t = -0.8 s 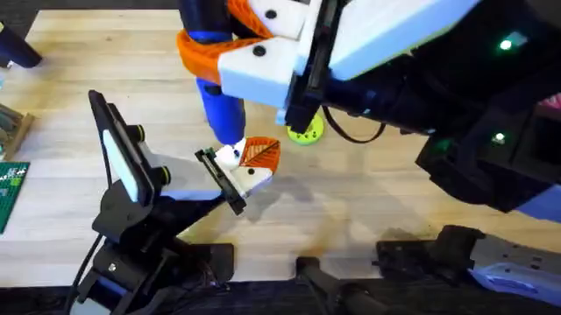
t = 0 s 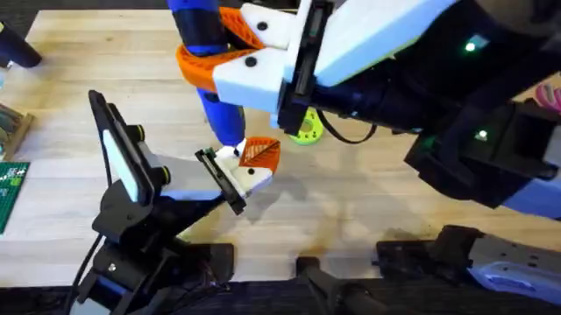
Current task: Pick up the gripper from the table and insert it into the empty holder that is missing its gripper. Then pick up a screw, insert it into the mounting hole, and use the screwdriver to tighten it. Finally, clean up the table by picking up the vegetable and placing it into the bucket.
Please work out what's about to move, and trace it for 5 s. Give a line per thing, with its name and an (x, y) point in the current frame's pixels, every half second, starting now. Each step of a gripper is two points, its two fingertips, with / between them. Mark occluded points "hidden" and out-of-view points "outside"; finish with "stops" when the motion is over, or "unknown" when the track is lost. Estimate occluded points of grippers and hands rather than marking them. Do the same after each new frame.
blue cordless screwdriver: (210, 65) (209, 65) (209, 65) (211, 66) (212, 68) (212, 69) (212, 69) (240, 69) (310, 67) (350, 76) (372, 91)
robot's right gripper: (187, 36)/(187, 36) (186, 35)/(186, 35) (186, 36)/(186, 36) (188, 43)/(188, 43) (192, 49)/(192, 49) (192, 50)/(192, 50) (193, 51)/(193, 51) (181, 4)/(181, 4) (268, 34)/(268, 34) (364, 67)/(364, 67) (370, 110)/(371, 107)

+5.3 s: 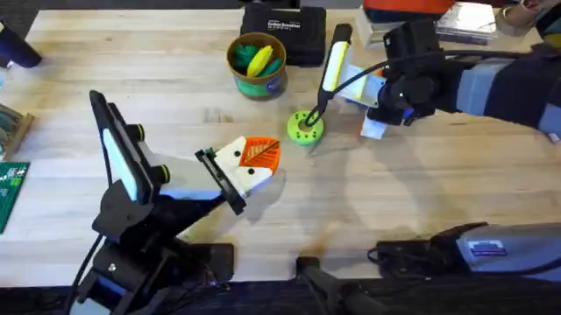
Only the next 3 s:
robot's left gripper: (282, 145)/(282, 145) (282, 145)/(282, 145) (266, 128)/(299, 164) (242, 118)/(282, 145) (220, 124)/(265, 134) (212, 143)/(257, 148) (214, 172)/(223, 171)
robot's right gripper: (368, 121)/(380, 85) (375, 95)/(412, 64) (396, 62)/(452, 46) (389, 77)/(436, 80) (384, 84)/(430, 89) stops

